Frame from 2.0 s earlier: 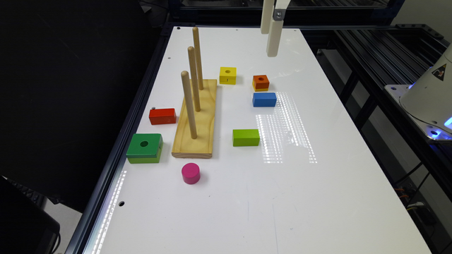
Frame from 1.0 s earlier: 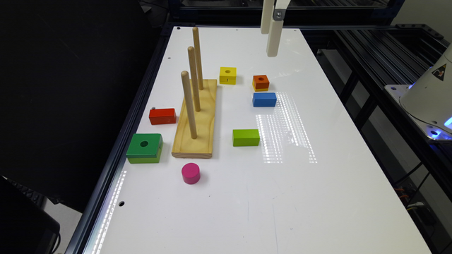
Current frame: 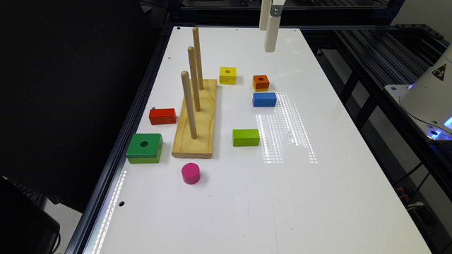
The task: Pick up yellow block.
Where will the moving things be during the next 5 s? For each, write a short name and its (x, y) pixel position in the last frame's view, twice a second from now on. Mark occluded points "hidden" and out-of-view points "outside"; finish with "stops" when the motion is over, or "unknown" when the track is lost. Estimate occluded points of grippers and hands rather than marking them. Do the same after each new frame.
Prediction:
gripper: (234, 39) (227, 41) (204, 53) (186, 52) (170, 52) (162, 50) (162, 50) (164, 56) (165, 61) (167, 65) (168, 67)

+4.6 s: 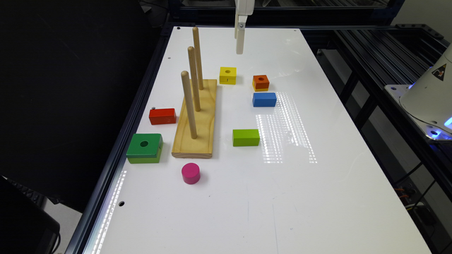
gripper: (168, 66) (169, 67) (171, 70) (172, 71) (173, 73) (173, 74) (176, 78) (175, 80) (176, 83) (177, 85) (179, 85)

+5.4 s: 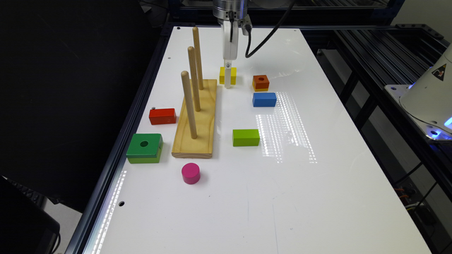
yellow block with hole: (227, 75) (228, 75) (228, 74) (228, 74) (228, 74) (227, 71) (227, 65) (228, 53) (228, 39) (229, 27) (230, 17)
gripper: (179, 85) (179, 85) (179, 85) (179, 85) (179, 85) (179, 85) (176, 84) (173, 82) (168, 78) (165, 75) (162, 74)

